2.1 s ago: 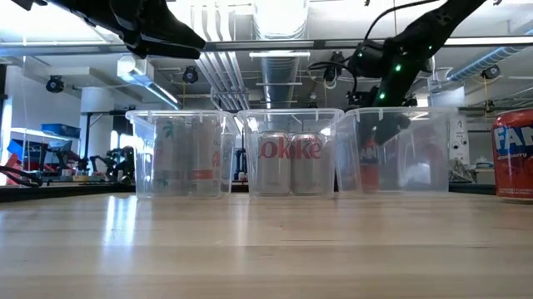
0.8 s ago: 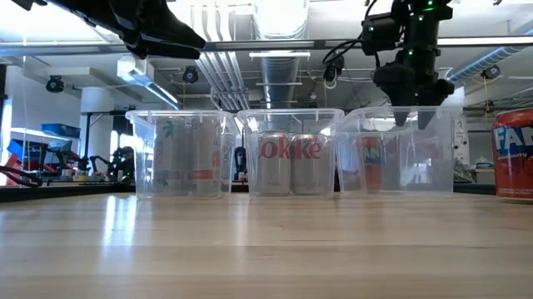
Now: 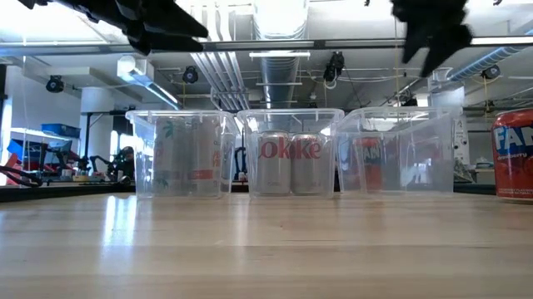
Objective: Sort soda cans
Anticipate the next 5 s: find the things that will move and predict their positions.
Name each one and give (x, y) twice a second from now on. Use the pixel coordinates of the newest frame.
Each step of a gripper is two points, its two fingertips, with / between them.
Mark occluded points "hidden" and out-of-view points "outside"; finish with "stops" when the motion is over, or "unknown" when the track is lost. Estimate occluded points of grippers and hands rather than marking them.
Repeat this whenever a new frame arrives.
red Fanta can: (523, 155) (523, 155) (523, 155) (521, 155) (516, 152) (517, 149) (528, 152) (531, 152) (484, 99) (420, 53) (386, 78)
left gripper: (207, 34)/(203, 48) (214, 19)/(211, 37) (224, 31)/(220, 49) (231, 37)/(226, 56) (231, 37)/(226, 56) (231, 37)/(226, 56) (230, 38)/(226, 56) (230, 38)/(225, 56) (229, 40)/(224, 57) stops
right gripper: (405, 62)/(423, 76) (481, 99)/(503, 101) (506, 126)/(503, 123) (521, 145)/(505, 138) (516, 142)/(505, 135) (511, 132)/(507, 127) (526, 132)/(520, 128) (531, 129)/(524, 126) (495, 70)/(482, 73) (438, 28)/(424, 34) (398, 70)/(390, 72)

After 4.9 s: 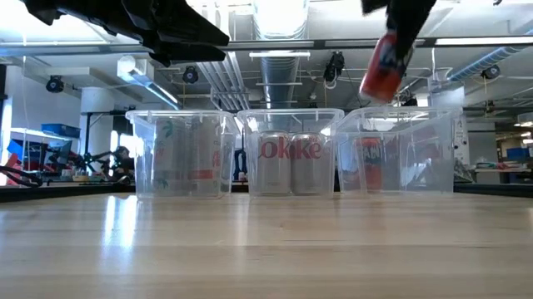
red Fanta can: (386, 68) (386, 119) (389, 132) (389, 145) (389, 154) (392, 158) (395, 162) stops
left gripper: (229, 42)/(224, 57) (227, 47)/(223, 62) (226, 52)/(222, 65) (225, 54)/(221, 67) (224, 52)/(221, 65) (225, 40)/(222, 56) (226, 28)/(224, 47) (252, 3)/(250, 29) (296, 1)/(291, 19) (360, 0)/(355, 1) (417, 0)/(412, 3)
right gripper: (399, 61)/(391, 62) (396, 110)/(388, 110) (397, 128)/(389, 126) (396, 141)/(387, 138) (396, 136)/(387, 132) (396, 111)/(390, 108) (396, 87)/(393, 84) (407, 56)/(406, 52) outside outside outside

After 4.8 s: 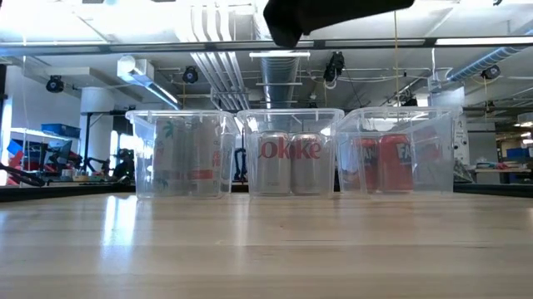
red Fanta can: hidden hidden hidden hidden (366, 51) (379, 96) (383, 126) (378, 145) (380, 153) (381, 162) (383, 162)
left gripper: (418, 0)/(413, 2) (416, 0)/(411, 5) outside (280, 73)/(272, 99) (236, 169)/(231, 179) (212, 197)/(208, 202) (205, 206)/(200, 208) (205, 201)/(201, 205) (208, 178)/(205, 187) (210, 155)/(209, 169) (145, 32)/(162, 57)
right gripper: outside outside outside outside (372, 44)/(369, 47) (383, 88)/(378, 89) (387, 120)/(380, 119) (384, 138)/(377, 135) (383, 142)/(377, 138) (382, 146)/(378, 141) (376, 92)/(374, 86)

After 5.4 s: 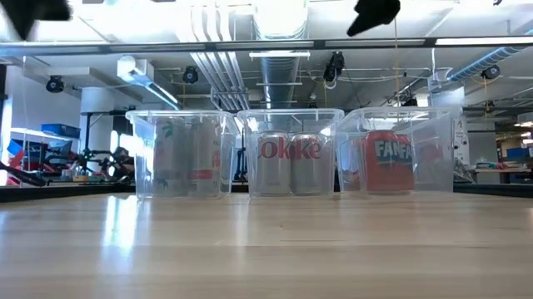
red Fanta can: hidden hidden hidden hidden hidden hidden (108, 143) (200, 173) (222, 181) stops
left gripper: (23, 40)/(67, 17) outside outside outside outside (0, 54)/(17, 42) (61, 95)/(107, 85) (98, 136)/(140, 138) (108, 198)/(148, 188) (106, 218)/(146, 202) (118, 200)/(152, 186)
right gripper: (348, 34)/(356, 10) (337, 21)/(332, 41) (310, 32)/(312, 54) (308, 26)/(311, 50) (310, 24)/(311, 50) (312, 22)/(310, 51) (314, 83)/(326, 63) (309, 167)/(307, 145) (288, 207)/(289, 182) (277, 207)/(287, 182) (277, 192)/(291, 170)

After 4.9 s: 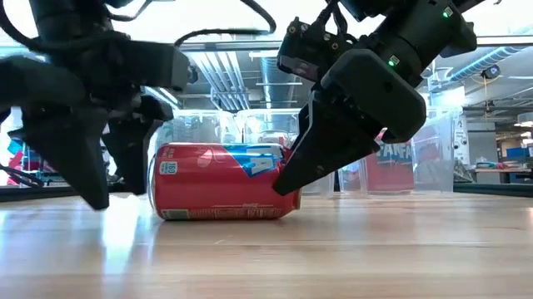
red Fanta can: (225, 181) (226, 181) (230, 182) (251, 149) (288, 66) (299, 25) (303, 43) (306, 40) (337, 32) (384, 52) (407, 88)
left gripper: (101, 208)/(140, 194) (188, 168)/(200, 154) (221, 188)/(224, 171) (256, 172)/(251, 162) (298, 70)/(282, 80) (315, 8)/(294, 29) (328, 25)/(303, 48) (322, 26)/(296, 51) (286, 41)/(268, 67) (237, 83)/(234, 102) (232, 93)/(227, 111)
right gripper: (277, 192)/(291, 170) (277, 192)/(291, 170) (282, 193)/(294, 168) (297, 125)/(307, 104) (325, 6)/(329, 0) (341, 0)/(332, 2) (331, 6)/(327, 10) (324, 9)/(325, 14) (351, 11)/(346, 17) (386, 46)/(381, 47) (407, 83)/(403, 81)

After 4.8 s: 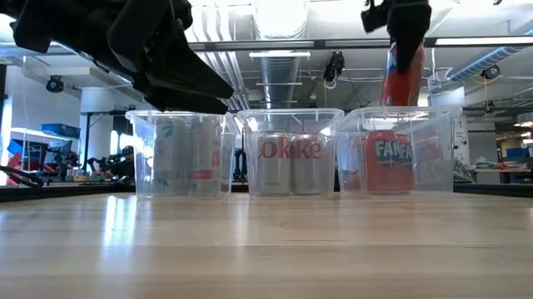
red Fanta can: (402, 79) (415, 101) (417, 127) (414, 144) (413, 158) stops
left gripper: (232, 93)/(227, 110) (231, 94)/(227, 111) (232, 87)/(227, 104) (227, 74)/(225, 93) (218, 59)/(222, 83) (183, 38)/(192, 67) (173, 14)/(184, 50) (157, 17)/(168, 51) (136, 28)/(148, 56) (134, 54)/(145, 77) (135, 80)/(147, 98)
right gripper: (403, 73)/(399, 72) (414, 97)/(408, 94) (413, 123)/(408, 119) (401, 143)/(406, 136) (394, 154)/(408, 145) (374, 90)/(388, 96) (319, 36)/(321, 52) (332, 25)/(337, 40) (365, 24)/(377, 33) (396, 40)/(409, 49) (421, 60)/(433, 69)

